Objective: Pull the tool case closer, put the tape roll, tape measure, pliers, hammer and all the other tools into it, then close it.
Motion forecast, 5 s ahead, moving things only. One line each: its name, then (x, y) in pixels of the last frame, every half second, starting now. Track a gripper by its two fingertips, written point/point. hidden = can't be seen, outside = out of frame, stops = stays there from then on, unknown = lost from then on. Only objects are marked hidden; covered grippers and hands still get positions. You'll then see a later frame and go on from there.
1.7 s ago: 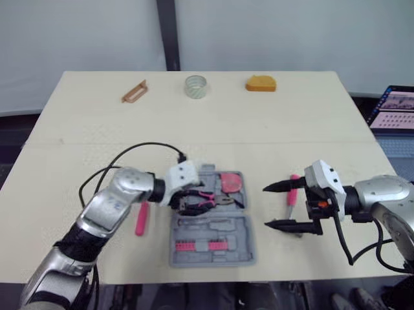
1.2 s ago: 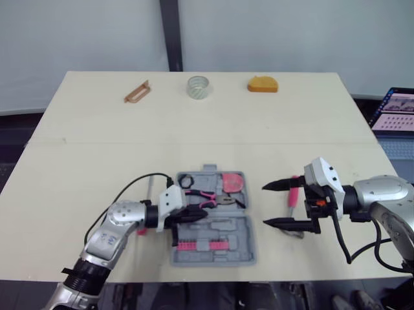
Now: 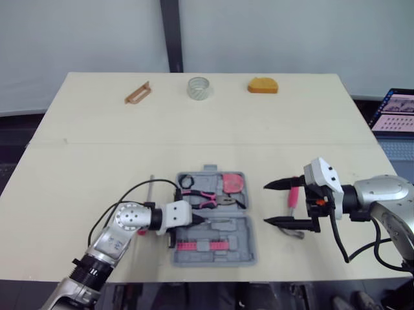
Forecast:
pink-handled hammer: (292, 206) (292, 206) (292, 207) (289, 206) (288, 206) (290, 206) (289, 205) (289, 205) (277, 199) (263, 191) (249, 183)
left gripper: (205, 219)/(205, 221) (203, 220)/(203, 222) (168, 194)/(177, 212) (80, 188)/(103, 199) (65, 197)/(90, 206) (149, 173)/(161, 196) (212, 184)/(212, 217) (219, 185)/(220, 220) (211, 183)/(212, 218) (199, 180)/(201, 216) (186, 178)/(189, 213)
right gripper: (263, 188)/(263, 220) (264, 187)/(264, 219) (284, 181)/(278, 207) (335, 185)/(318, 195) (356, 194)/(332, 196) (326, 193)/(301, 194) (307, 211)/(284, 210) (294, 215)/(280, 214) (282, 207)/(273, 208) (271, 197)/(264, 200) (259, 187)/(256, 192)

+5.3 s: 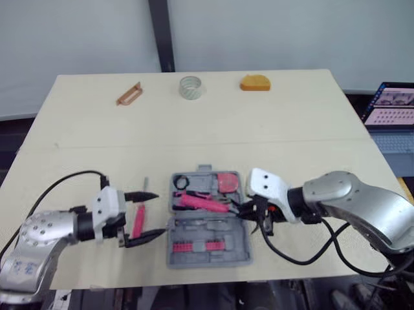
pink-handled hammer: (217, 208) (212, 227) (209, 230) (207, 232) stops
left gripper: (160, 196)/(167, 229) (150, 218)/(160, 252) (148, 222)/(157, 256) (147, 223)/(156, 257) (146, 223)/(156, 256) (146, 223)/(156, 255) (146, 222)/(156, 255) (148, 221)/(158, 253) (152, 218)/(162, 251) stops
right gripper: (238, 208)/(236, 215) (228, 223)/(228, 229) (225, 227)/(225, 233) (222, 228)/(222, 235) (221, 229)/(221, 236) (221, 227)/(221, 240) (222, 222)/(221, 246) (212, 215)/(211, 240) (198, 215)/(197, 227) (201, 230)/(201, 232) (201, 230)/(201, 233)

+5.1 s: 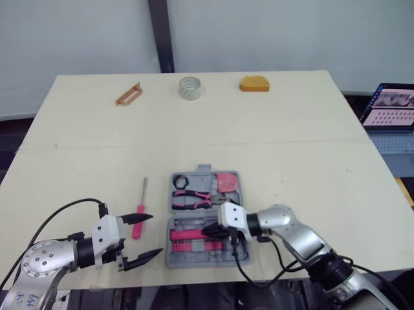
left gripper: (154, 216)/(164, 248) (154, 217)/(164, 250) (154, 212)/(164, 243) (115, 195)/(132, 217) (43, 203)/(71, 211) (53, 207)/(81, 212) (78, 211)/(107, 214) (103, 215)/(132, 215) (124, 218)/(152, 215) (127, 214)/(148, 213) (131, 210)/(145, 211)
right gripper: (201, 231)/(201, 233) (200, 233)/(200, 235) (206, 229)/(206, 232) (268, 182)/(257, 197) (343, 187)/(322, 194) (334, 181)/(314, 192) (290, 177)/(278, 195) (246, 172)/(241, 199) (211, 168)/(212, 201) (215, 165)/(216, 198) (220, 162)/(220, 195)

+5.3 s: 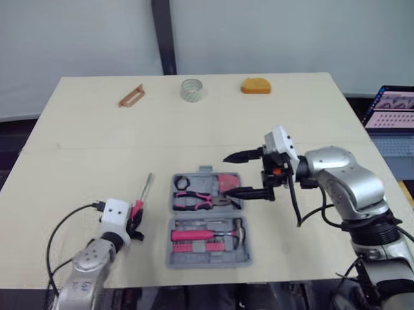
pink-handled screwdriver: (138, 205) (152, 199) (177, 224) (190, 251) (199, 254) (202, 252) (206, 254) (208, 255) stops
left gripper: (133, 208)/(142, 210) (145, 198)/(150, 206) (165, 220)/(169, 232) (177, 245)/(181, 258) (186, 250)/(189, 261) (192, 248)/(194, 260) (195, 249)/(197, 261) (197, 250)/(199, 262) (199, 251)/(201, 263) (200, 252)/(203, 265) (201, 249)/(204, 269)
right gripper: (223, 161)/(223, 193) (241, 180)/(244, 212) (253, 201)/(258, 235) (258, 213)/(264, 250) stops

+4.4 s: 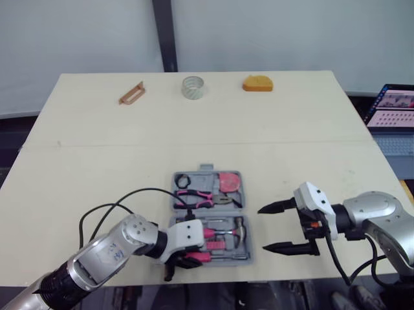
left gripper: (200, 253)/(202, 264) (201, 249)/(204, 268) (202, 245)/(205, 272) (203, 242)/(206, 273) (204, 239)/(206, 264) (198, 243)/(198, 246) (196, 253)/(196, 255) (198, 255)/(198, 257) (200, 253)/(200, 256) (202, 253)/(202, 255) (199, 247)/(199, 250)
right gripper: (257, 212)/(262, 247) (257, 212)/(262, 248) (257, 213)/(262, 248) (257, 213)/(262, 249) (258, 213)/(262, 249) (258, 212)/(263, 247) (258, 211)/(262, 246) (258, 211)/(262, 246) (258, 211)/(262, 246) (258, 211)/(262, 246) (259, 205)/(261, 239)

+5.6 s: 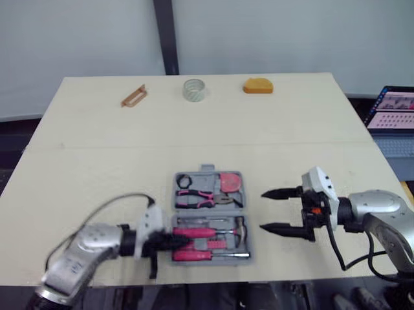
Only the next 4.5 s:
grey tool case: (211, 218) (208, 220) (210, 226) (212, 231) (214, 234) (214, 234) (214, 234) (212, 235) (209, 235) (204, 233)
pink-handled hammer: (210, 232) (208, 233) (209, 240) (211, 246) (213, 249) (213, 249) (213, 249) (211, 250) (209, 249) (204, 248)
pink-handled screwdriver: (210, 255) (208, 256) (210, 264) (213, 271) (214, 275) (214, 274) (214, 274) (213, 275) (211, 275) (206, 274)
clear tester screwdriver: (202, 221) (200, 222) (201, 228) (202, 234) (204, 237) (204, 236) (204, 236) (202, 237) (199, 238) (194, 237)
pink and black pliers: (204, 200) (201, 200) (202, 205) (203, 211) (204, 213) (205, 213) (205, 213) (202, 214) (198, 214) (194, 213)
pink tape measure: (230, 182) (227, 182) (228, 187) (229, 191) (231, 194) (232, 194) (232, 194) (228, 194) (224, 192) (224, 192)
black tape roll: (184, 181) (181, 182) (181, 187) (182, 193) (183, 194) (184, 194) (184, 194) (181, 196) (176, 195) (169, 195)
left gripper: (192, 238)/(192, 242) (154, 205)/(155, 207) (163, 214)/(164, 216) (172, 223)/(173, 226) (179, 227)/(179, 230) (179, 227)/(180, 229) (176, 242)/(176, 245) (185, 262)/(185, 265) (188, 268)/(188, 271) (184, 263)/(184, 266)
right gripper: (261, 196)/(259, 226) (256, 201)/(256, 203) (251, 209)/(251, 211) (246, 218)/(246, 220) (244, 223)/(244, 225) (244, 223)/(244, 225) (252, 196)/(242, 203) (234, 197)/(228, 197) (226, 201)/(222, 198) (237, 190)/(227, 195)

